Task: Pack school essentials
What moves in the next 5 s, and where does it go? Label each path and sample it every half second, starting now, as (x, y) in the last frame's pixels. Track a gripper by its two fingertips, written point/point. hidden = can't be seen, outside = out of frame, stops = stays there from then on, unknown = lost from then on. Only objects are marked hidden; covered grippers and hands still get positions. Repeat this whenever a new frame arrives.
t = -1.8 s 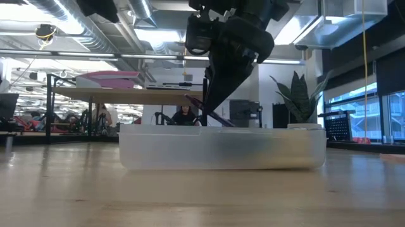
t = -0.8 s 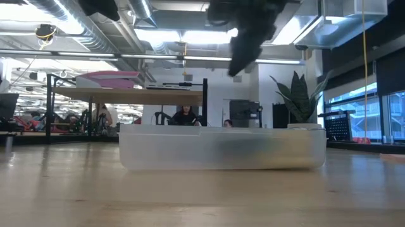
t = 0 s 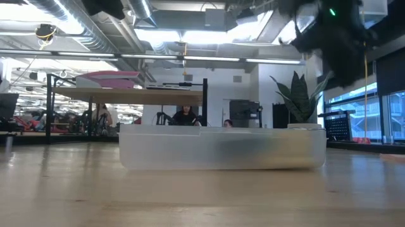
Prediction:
pink sticky note pad: (399, 158) (399, 158) (396, 158) (383, 159) (366, 161) stops
robot's left gripper: (123, 17)/(122, 10) (123, 17)/(122, 10) (123, 17)/(122, 10) (123, 17)/(122, 10) (123, 17)/(121, 9) (127, 7)/outside (132, 1)/outside stops
robot's right gripper: (344, 87)/(350, 84) outside outside (376, 156)/(383, 155) (352, 149)/(359, 152) (342, 105)/(337, 110) (352, 106)/(345, 110) (349, 105)/(343, 110) (343, 107)/(334, 112) (353, 103)/(330, 114) (366, 92)/(337, 113)

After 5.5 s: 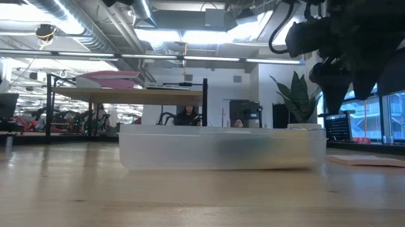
pink sticky note pad: (366, 161) (366, 161) (366, 161) (366, 159) (366, 157) (366, 156) (366, 153) (318, 99) (250, 62) (219, 82) (188, 102)
robot's right gripper: (359, 100)/(333, 114) (370, 132)/(338, 133) (370, 156)/(340, 153) (378, 163)/(346, 161) (377, 168)/(343, 162) (372, 170)/(342, 163) (370, 164)/(343, 160) (315, 99)/(303, 111) (243, 57)/(238, 74) (185, 57)/(184, 75) (171, 104)/(169, 114)

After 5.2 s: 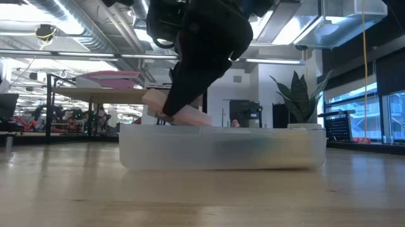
robot's left gripper: (132, 3)/outside (132, 2)/outside (132, 2)/outside (132, 2)/outside (132, 2)/outside (132, 2)/outside (140, 3)/outside (127, 47)/(126, 42) (114, 105)/(116, 101) (127, 106)/(129, 100) (136, 97)/(139, 91)
robot's right gripper: (167, 114)/(165, 121) (162, 112)/(164, 120) (162, 111)/(163, 120) (166, 112)/(167, 122) (172, 116)/(172, 125) (192, 54)/(193, 80) (223, 26)/(218, 51) (251, 48)/(253, 68) (262, 86)/(269, 97) (260, 88)/(269, 99) (258, 86)/(269, 102)

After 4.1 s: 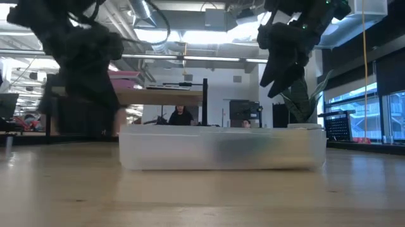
translucent pencil box with teal lid: (222, 148) (222, 148) (222, 148) (222, 148) (221, 148) (221, 148) (223, 148) (223, 148) (224, 147) (228, 141) (225, 133)
robot's left gripper: (115, 110)/(118, 106) (129, 102)/(131, 96) (137, 95)/(140, 89) (136, 99)/(138, 94) (137, 116)/(140, 112) (139, 115)/(142, 111) (129, 126)/(134, 123) (128, 141)/(134, 138) (139, 143)/(145, 141) (153, 134)/(157, 132) (158, 131)/(161, 129)
robot's right gripper: (261, 86)/(269, 97) (260, 88)/(269, 99) (260, 89)/(273, 105) (271, 120)/(287, 133) (273, 139)/(291, 150) (275, 141)/(289, 149) (269, 139)/(280, 146) (269, 139)/(277, 145) (265, 138)/(272, 143) stops

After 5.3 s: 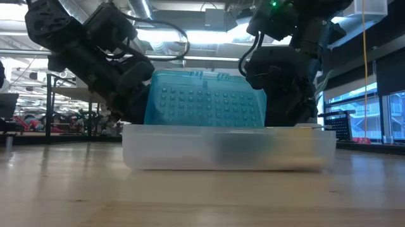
translucent pencil box with teal lid: (223, 128) (225, 127) (231, 127) (240, 126) (248, 124) (255, 119) (262, 113) (268, 126) (272, 136) stops
robot's left gripper: (162, 128)/(165, 125) (165, 124)/(168, 121) (167, 122)/(170, 119) (167, 122)/(170, 119) (173, 114)/(175, 111) (182, 95)/(182, 90) (187, 74)/(185, 67) (180, 68)/(176, 59) (183, 43)/(179, 33) (180, 46)/(177, 40) (184, 67)/(184, 67)
robot's right gripper: (266, 135)/(273, 140) (269, 134)/(275, 140) (269, 132)/(279, 141) (273, 115)/(283, 125) (273, 84)/(281, 99) (258, 31)/(264, 52) (255, 33)/(262, 53) (257, 30)/(263, 51) (277, 46)/(277, 69) (288, 44)/(285, 65) (302, 57)/(302, 58)

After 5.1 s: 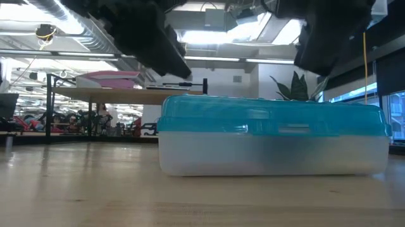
translucent pencil box with teal lid: (272, 136) (268, 137) (261, 137) (244, 136) stops
robot's left gripper: (187, 73)/(187, 73) (186, 98)/(186, 98) (183, 113)/(183, 113) (176, 84)/(176, 84) (152, 7)/(152, 7) (119, 1)/(119, 1) (104, 15)/(104, 15) (98, 25)/(98, 25) (100, 26)/(100, 26) (104, 46)/(104, 46) (104, 47)/(104, 47)
robot's right gripper: (303, 66)/(303, 67) (315, 111)/(315, 111) (310, 113)/(310, 114) (292, 76)/(292, 76) (282, 1)/(282, 1) outside (317, 5)/(317, 5) (333, 12)/(333, 12) (342, 28)/(342, 28) (331, 49)/(331, 50) (324, 58)/(323, 59)

